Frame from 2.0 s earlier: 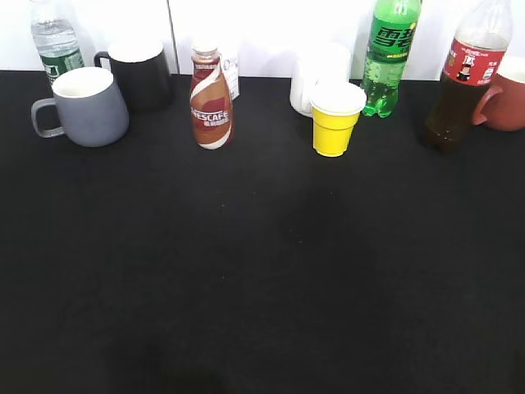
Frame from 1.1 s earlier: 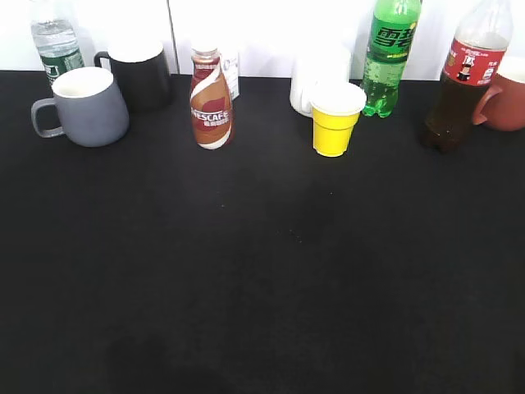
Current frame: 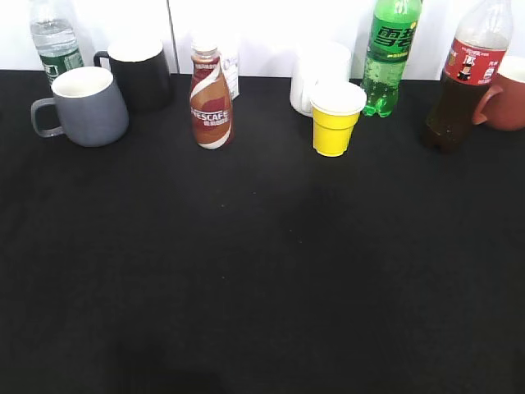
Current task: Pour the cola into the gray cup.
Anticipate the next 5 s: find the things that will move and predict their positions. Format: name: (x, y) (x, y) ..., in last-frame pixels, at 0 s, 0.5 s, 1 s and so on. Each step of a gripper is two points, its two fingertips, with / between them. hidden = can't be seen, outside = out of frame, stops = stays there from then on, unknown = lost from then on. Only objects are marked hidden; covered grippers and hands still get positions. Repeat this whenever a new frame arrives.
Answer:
gray mug: (87, 107) (87, 107) (87, 107) (86, 106) (85, 105) (83, 105) (82, 105) (70, 90) (37, 58) (7, 11) (2, 2)
robot's left gripper: outside (6, 133)/(25, 133) (24, 134)/(42, 135) (14, 126)/(45, 126) (22, 114)/(52, 113) (17, 109)/(46, 109) (22, 97)/(48, 98) (33, 101)/(36, 101) outside outside outside
robot's right gripper: outside outside outside outside outside outside outside outside outside outside (496, 146)/outside

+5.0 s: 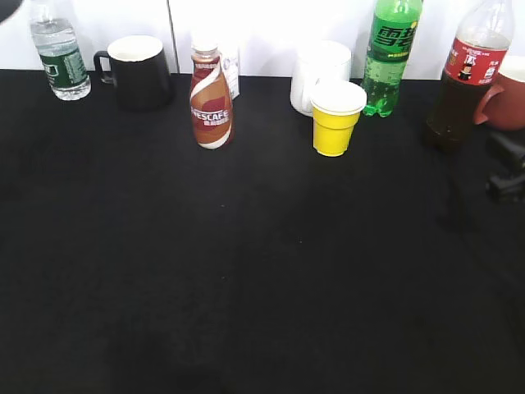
gray mug: (2, 2) (4, 6) (5, 8) (5, 7) (5, 6) (4, 4) (4, 4) (12, 20) (100, 78) (241, 65) (320, 80)
cola bottle with red label: (470, 72) (470, 72) (471, 72) (472, 71) (473, 71) (474, 69) (473, 68) (461, 42) (489, 23) (487, 30) (493, 37)
robot's left gripper: outside outside outside outside outside outside outside outside (71, 52)/(74, 53) (237, 17)/(239, 21) (311, 47)/(313, 50)
robot's right gripper: (498, 143)/outside (479, 146)/outside (458, 112)/(504, 112) (448, 81)/(493, 78) (453, 84)/(498, 84) (449, 91)/(492, 93) (440, 81)/(476, 82) (425, 44)/(451, 44) (448, 7)/outside (437, 46)/(464, 26) (446, 76)/(472, 48)

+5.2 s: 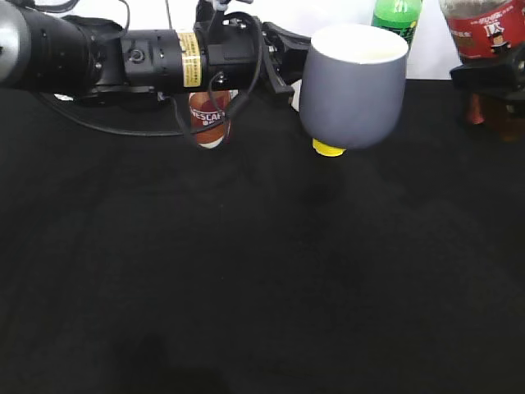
gray mug: (351, 86) (352, 95) (355, 111) (345, 110) (339, 106) (340, 106) (340, 107) (339, 109) (339, 110) (339, 111) (305, 63)
cola bottle with red label: (495, 39) (499, 37) (494, 34) (486, 28) (488, 24) (490, 24) (491, 23) (493, 24) (496, 23) (501, 19) (497, 13)
robot's left gripper: (327, 52)/(330, 55) (340, 49)/(343, 51) (342, 75)/(344, 77) (315, 76)/(317, 78) (317, 74)/(319, 76) (317, 74)/(319, 76) (317, 74)/(319, 76) (317, 75)/(319, 77) (317, 77)/(319, 79) (317, 77)/(319, 79) (304, 42)/(306, 44)
robot's right gripper: (457, 74)/(484, 45) (479, 69)/(502, 30) (466, 64)/(486, 20) (468, 49)/(489, 3) (488, 44)/outside (498, 42)/outside (503, 40)/outside (509, 38)/outside (508, 38)/outside (502, 40)/outside outside

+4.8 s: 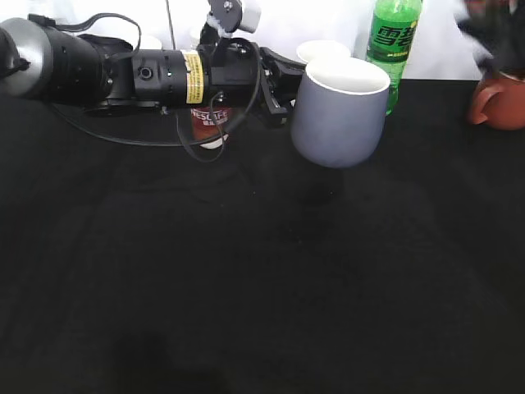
gray mug: (339, 112) (269, 11) hidden hidden (57, 58) (71, 72) (86, 86) (124, 64) (127, 56) (96, 45) (86, 48)
cola bottle with red label: (504, 16) (488, 10) (487, 11) (487, 12) stops
robot's left gripper: (317, 77)/(319, 79) outside outside outside outside/(1, 87) (77, 75)/(82, 76) (6, 70)/(11, 70) (70, 53)/(75, 53) (67, 44)/(72, 45) (26, 38)/(31, 38) (28, 39)/(33, 39)
robot's right gripper: (468, 19)/outside outside outside outside outside outside outside outside stops

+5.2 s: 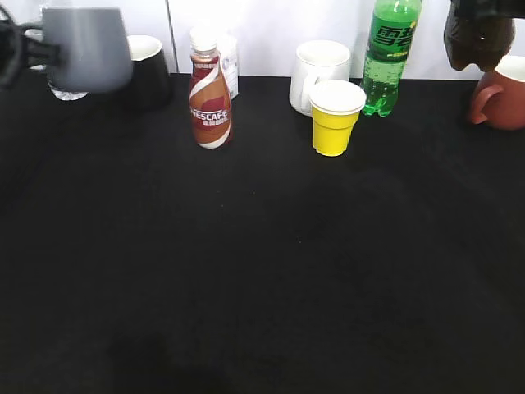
gray mug: (84, 49) (96, 68) (105, 87) (110, 102) (114, 117) (116, 126) stops
cola bottle with red label: (483, 13) (490, 8) (495, 5) (495, 4) (495, 4) (499, 17) (510, 48) (469, 79) (482, 83) (471, 85) (470, 85)
robot's left gripper: (22, 43)/(27, 43) (66, 21)/(69, 22) (67, 54)/(70, 55) (80, 100)/(83, 101) (81, 105)/(94, 109) (58, 129)/(73, 134) outside outside outside outside outside
robot's right gripper: outside outside outside outside outside outside (490, 28)/outside (436, 95)/(472, 93) (451, 92)/(485, 98) (429, 96)/(474, 100) (459, 112)/(513, 116)

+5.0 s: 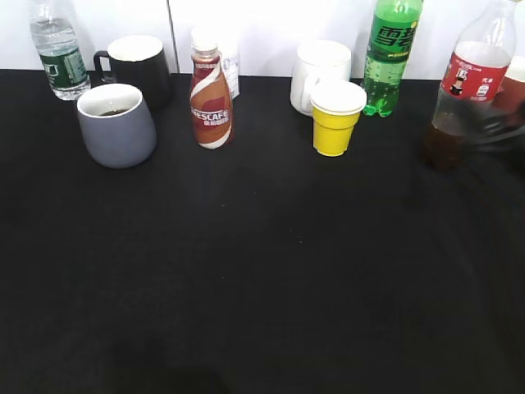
robot's right gripper: (469, 106)/(522, 109) outside outside stops

